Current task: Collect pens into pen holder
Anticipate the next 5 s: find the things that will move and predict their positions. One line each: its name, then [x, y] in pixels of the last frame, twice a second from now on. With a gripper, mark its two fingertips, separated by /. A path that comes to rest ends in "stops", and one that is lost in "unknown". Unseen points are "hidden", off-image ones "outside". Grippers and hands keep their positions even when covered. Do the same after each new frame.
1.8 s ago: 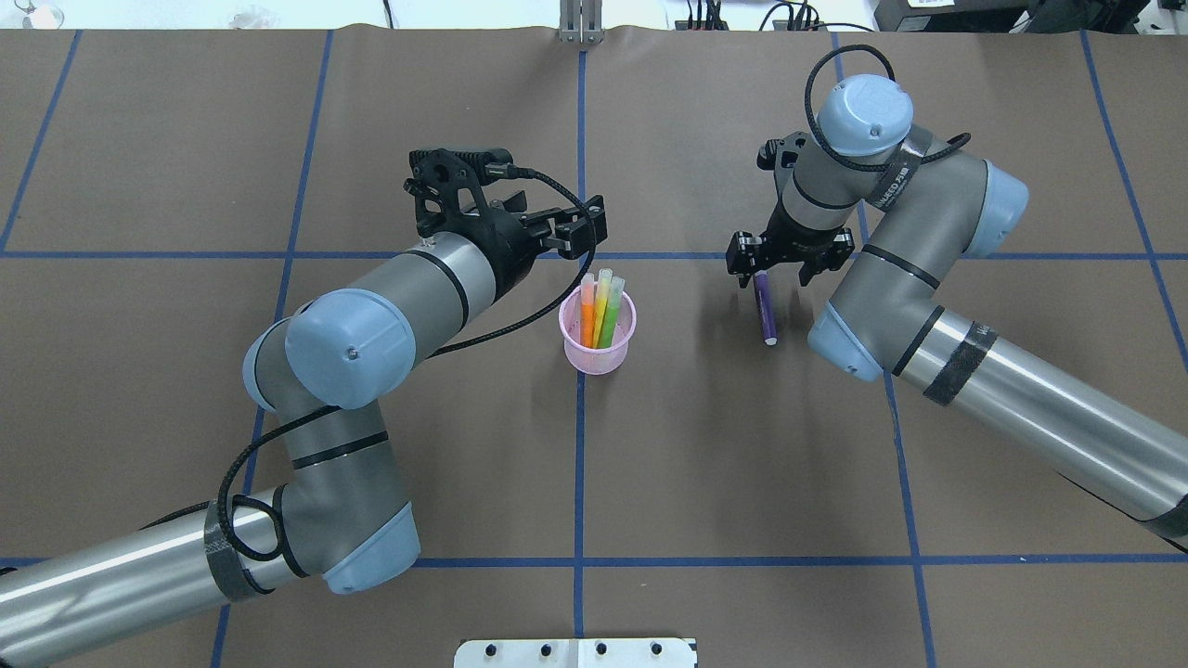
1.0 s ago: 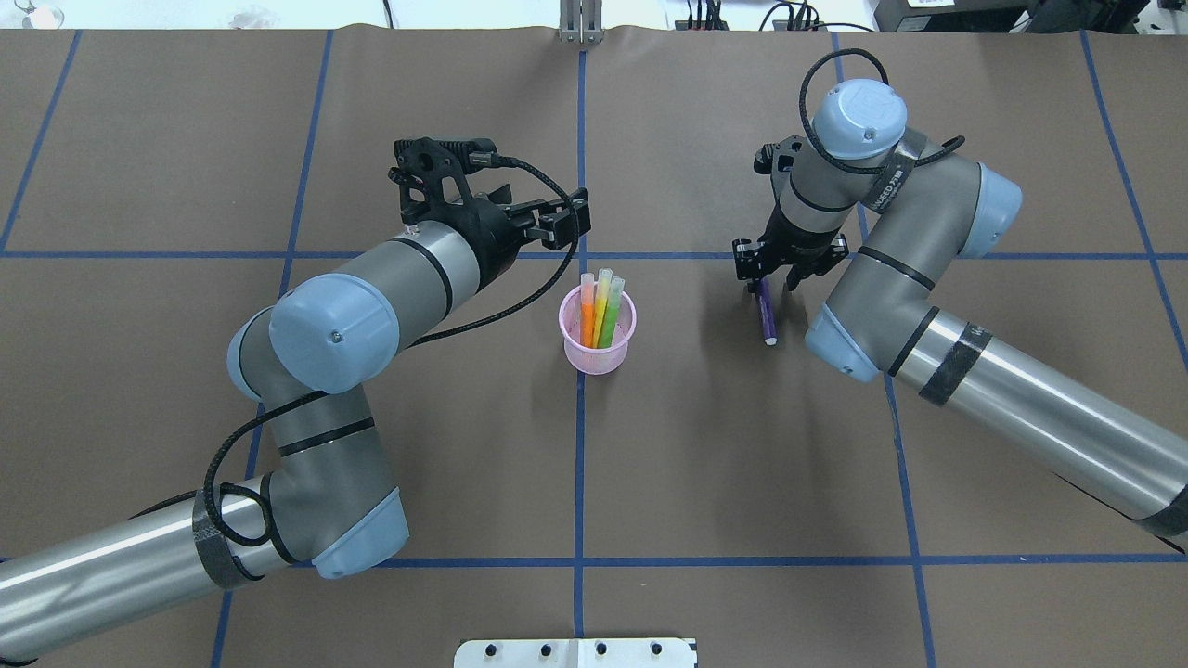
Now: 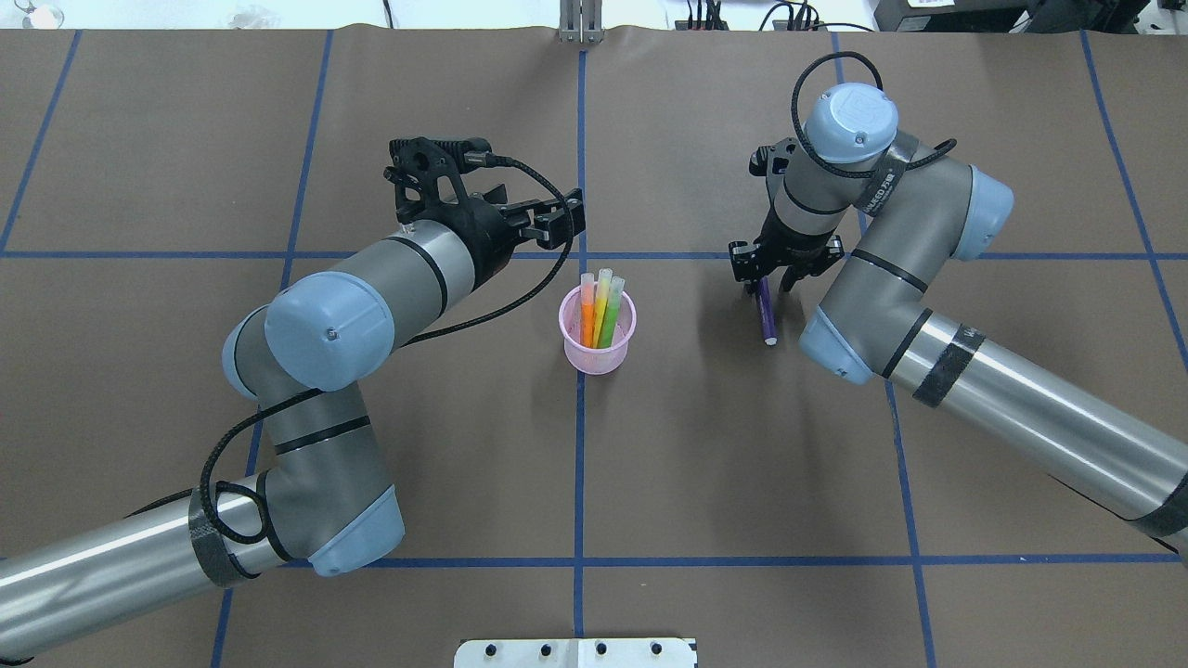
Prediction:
purple highlighter pen: [765, 302] [765, 302] [762, 301] [760, 299] [760, 273] [752, 222] [733, 164] [676, 146] [606, 178] [589, 213] [586, 245]
robot's left gripper: [509, 191]/[579, 196] [507, 191]/[577, 196] [505, 191]/[574, 196] [504, 192]/[574, 197] [504, 191]/[574, 196] [452, 166]/[519, 170] [324, 141]/[391, 141] [238, 137]/[305, 142] [192, 114]/[260, 116] [179, 115]/[247, 116] [177, 119]/[245, 120]
robot's right gripper: [749, 290]/[782, 288] [750, 290]/[776, 289] [747, 287]/[768, 285] [748, 282]/[759, 282] [750, 263]/[762, 263] [744, 202]/[756, 201] [732, 142]/[745, 141] [674, 107]/[687, 106] [585, 157]/[598, 155] [573, 196]/[586, 192] [575, 226]/[587, 222]

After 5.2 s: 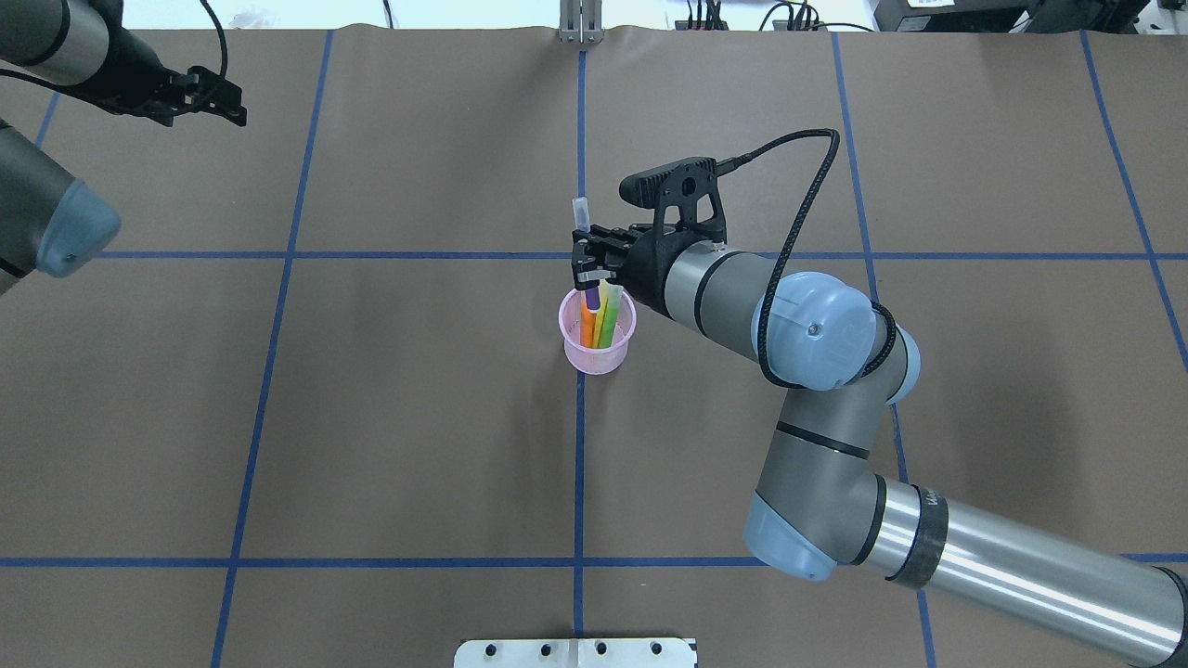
purple highlighter pen: [587, 256] [583, 287] [579, 303] [577, 330] stops
robot's left gripper: [176, 120]/[244, 121] [174, 123]/[242, 124] [172, 126]/[240, 127] [173, 126]/[240, 127] [171, 121]/[238, 121] [139, 103]/[208, 112] [48, 69]/[121, 93] outside outside outside outside
robot's right gripper: [576, 239]/[588, 235] [573, 272]/[585, 267] [568, 286]/[580, 281] [555, 287]/[599, 270] [546, 292]/[612, 265] [586, 260]/[651, 235] [747, 187]/[807, 154] [954, 150]/[1011, 106] [1087, 187]/[1143, 151] [1130, 212]/outside outside

